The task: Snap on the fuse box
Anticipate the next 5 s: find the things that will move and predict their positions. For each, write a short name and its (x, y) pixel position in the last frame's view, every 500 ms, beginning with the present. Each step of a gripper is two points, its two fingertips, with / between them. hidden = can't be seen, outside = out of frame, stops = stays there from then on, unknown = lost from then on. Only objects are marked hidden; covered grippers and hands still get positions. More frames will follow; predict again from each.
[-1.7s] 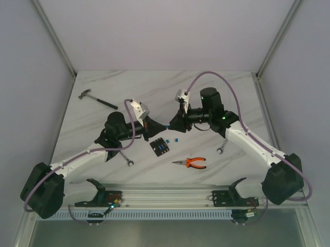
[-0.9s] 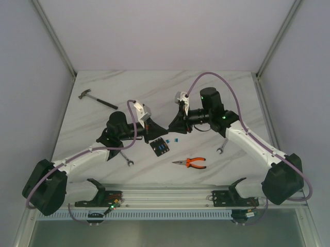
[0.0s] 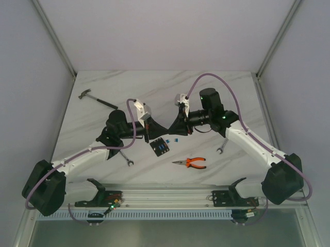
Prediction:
robot's left gripper: (169, 131)/(169, 131) (169, 133)/(169, 133) (169, 134)/(169, 134) (160, 125)/(166, 129) (148, 137)/(155, 135) (149, 142)/(154, 140) (150, 146)/(154, 144) stops
robot's right gripper: (168, 132)/(169, 130) (169, 132)/(169, 131) (169, 133)/(169, 132) (168, 126)/(168, 125) (160, 133)/(161, 133) (160, 133)/(160, 133) (161, 137)/(161, 137) (162, 138)/(162, 138) (162, 138)/(163, 138) (162, 139)/(163, 138) (162, 141)/(166, 138)

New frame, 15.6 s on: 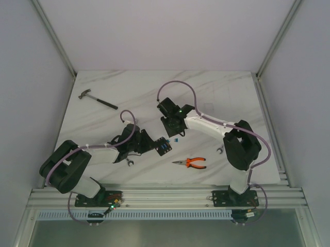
blue blade fuse: (176, 140) hidden hidden hidden (181, 134) (181, 134) (181, 134) (180, 134) hidden hidden hidden
robot's left gripper: (153, 147)/(157, 145) (152, 144)/(160, 140) (149, 142)/(159, 137) (148, 143)/(159, 137) (146, 143)/(158, 137) (145, 143)/(157, 137) (145, 143)/(157, 137) (145, 142)/(157, 136) (145, 139)/(156, 134) (152, 130)/(161, 129) (158, 126)/(163, 126)
robot's right gripper: (171, 136)/(175, 134) (175, 144)/(181, 141) (177, 140)/(183, 138) (187, 134)/(193, 132) (182, 135)/(191, 133) (178, 134)/(186, 132) (179, 134)/(184, 133) (179, 134)/(182, 133) (175, 128)/(178, 128) (165, 120)/(168, 120) (163, 121)/(166, 121)

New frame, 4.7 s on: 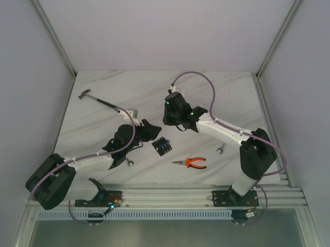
blue blade fuse: hidden hidden hidden hidden hidden (160, 121) (163, 125) (167, 129) (168, 129) (168, 130) hidden
robot's left gripper: (153, 128)/(161, 127) (159, 125)/(164, 125) (159, 123)/(162, 123) (160, 123)/(161, 123) (160, 124)/(160, 124) (157, 121)/(157, 121) (163, 127)/(163, 127) (166, 130)/(166, 130) (167, 130)/(167, 130) (164, 127)/(166, 129) (148, 134)/(155, 134)
robot's right gripper: (164, 120)/(167, 120) (162, 121)/(166, 121) (161, 120)/(164, 120) (160, 121)/(163, 121) (160, 122)/(162, 122) (168, 116)/(173, 113) (168, 123)/(170, 118) (168, 129)/(168, 123) (168, 129)/(168, 127) (168, 127)/(168, 127) (163, 131)/(163, 131)

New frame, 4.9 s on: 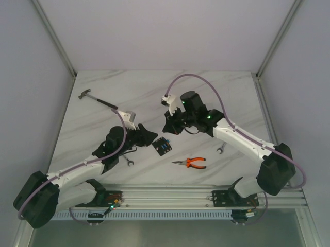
robot's left gripper: (150, 133)/(157, 134) (145, 146)/(152, 143) (150, 148)/(154, 145) (152, 149)/(156, 146) stops
robot's right gripper: (164, 130)/(164, 129) (162, 137)/(162, 137) (161, 137)/(161, 137) (162, 139)/(162, 139) (161, 140)/(161, 139) (162, 138)/(162, 138) (161, 138)/(161, 138) (161, 139)/(161, 139) (160, 141)/(163, 139) (159, 135)/(161, 133) (161, 139)/(162, 138)

